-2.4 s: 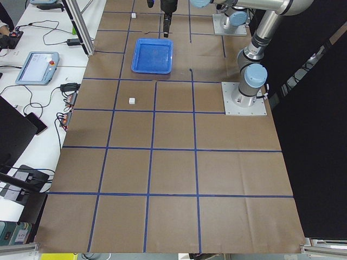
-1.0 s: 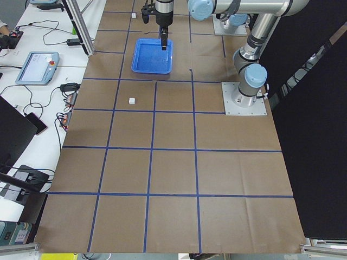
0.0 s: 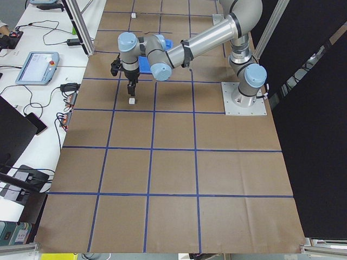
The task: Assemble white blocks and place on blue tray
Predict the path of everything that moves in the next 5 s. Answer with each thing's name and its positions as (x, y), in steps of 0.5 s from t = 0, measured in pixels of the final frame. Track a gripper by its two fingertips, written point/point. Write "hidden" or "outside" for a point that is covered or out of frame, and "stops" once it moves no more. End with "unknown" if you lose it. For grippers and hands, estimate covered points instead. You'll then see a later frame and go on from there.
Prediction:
white block: (132, 101) (132, 101) (132, 101) (132, 101) (133, 97) (138, 82) (142, 67) (147, 55) (154, 55) (157, 56) (157, 57)
white block: (133, 15) (133, 15) (133, 15) (133, 15) (133, 15) (133, 15) (133, 15) (133, 14) (132, 10) (133, 7) (137, 5)
robot's left gripper: (134, 95)/(136, 83) (133, 103)/(134, 91) (131, 107)/(133, 95) (132, 107)/(134, 96) (133, 105)/(134, 100) (132, 94)/(133, 90) (138, 67)/(141, 64) (145, 57)/(149, 56) (153, 58)/(158, 58) (156, 58)/(161, 58) (155, 59)/(160, 60)
robot's right gripper: outside outside outside (139, 2)/(128, 1) (139, 11)/(128, 11) (140, 14)/(130, 15) (140, 16)/(131, 16) (138, 16)/(132, 17) (136, 13)/(132, 12) (135, 5)/(131, 5) (139, 4)/(135, 4)

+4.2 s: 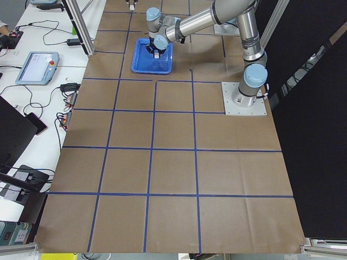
white block: (132, 8) (135, 6) (138, 4) (141, 5) (146, 13) (150, 21) (155, 31) (160, 43) (159, 48) (159, 50) (159, 52)
robot's left gripper: (155, 58)/(160, 58) (156, 59)/(160, 59) (152, 58)/(162, 59) (149, 55)/(160, 54) (154, 50)/(166, 48) (162, 45)/(174, 41) (162, 44)/(171, 37) (166, 43)/(167, 32) stops
robot's right gripper: (135, 9)/(131, 9) (137, 4)/(133, 4) (141, 5)/(137, 5) (145, 6)/(140, 6) (149, 12)/(145, 12) (154, 21)/(149, 22) (158, 33)/(153, 33) (163, 44)/(158, 44) (161, 50)/(157, 49) (160, 52)/(156, 51) (161, 54)/(156, 53)

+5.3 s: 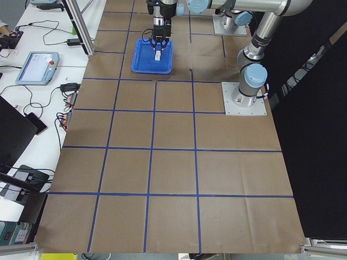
robot's right gripper: (161, 55)/(157, 54) (161, 55)/(157, 55) (161, 56)/(156, 55) (161, 56)/(156, 56) (161, 56)/(156, 56) (162, 56)/(155, 55) (161, 55)/(154, 55) (161, 54)/(152, 53) (159, 44)/(147, 40) (156, 24)/(145, 20) (155, 4)/outside

